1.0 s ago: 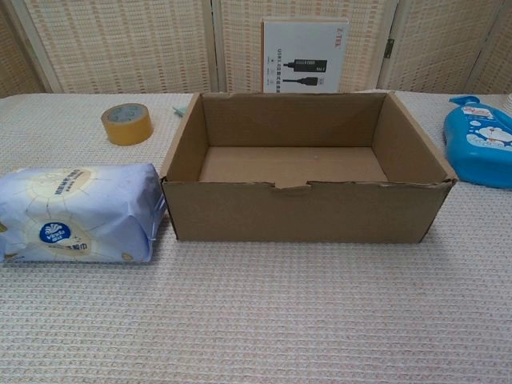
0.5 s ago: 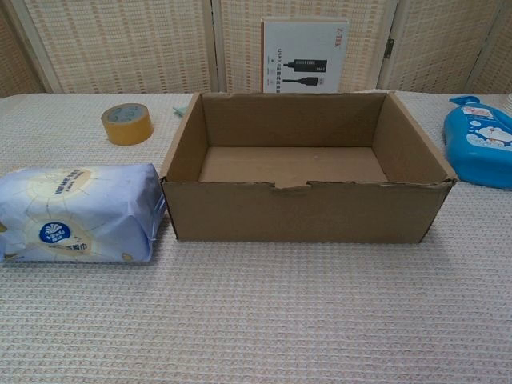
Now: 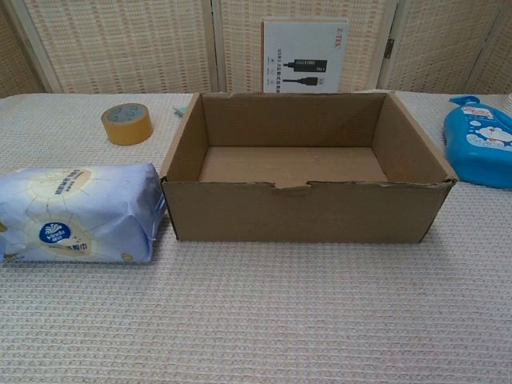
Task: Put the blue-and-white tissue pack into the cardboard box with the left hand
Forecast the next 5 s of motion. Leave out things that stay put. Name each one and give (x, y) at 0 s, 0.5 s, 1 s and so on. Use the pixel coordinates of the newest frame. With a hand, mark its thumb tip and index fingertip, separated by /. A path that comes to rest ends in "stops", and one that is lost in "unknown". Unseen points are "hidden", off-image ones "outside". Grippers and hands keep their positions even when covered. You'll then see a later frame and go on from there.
blue-and-white tissue pack: (75, 214) (75, 214) (75, 214) (75, 214) (69, 221) (45, 169) (77, 89) (198, 53) (309, 58) (333, 104) (334, 154)
left robot hand: outside (0, 210)/(36, 122) (62, 226)/(111, 138) (78, 237)/(122, 162) (74, 242)/(112, 176) (51, 189)/(86, 125) (92, 114)/(122, 41) (215, 77)/(243, 5) (318, 83)/(345, 6) (327, 88)/(349, 13) (239, 54)/(264, 0)

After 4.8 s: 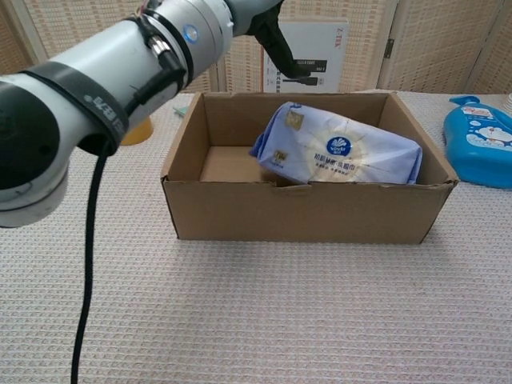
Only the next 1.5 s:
blue-and-white tissue pack: (338, 150) (328, 160) stops
left robot hand: (310, 74)/(330, 0) (132, 25)/(165, 0) outside outside

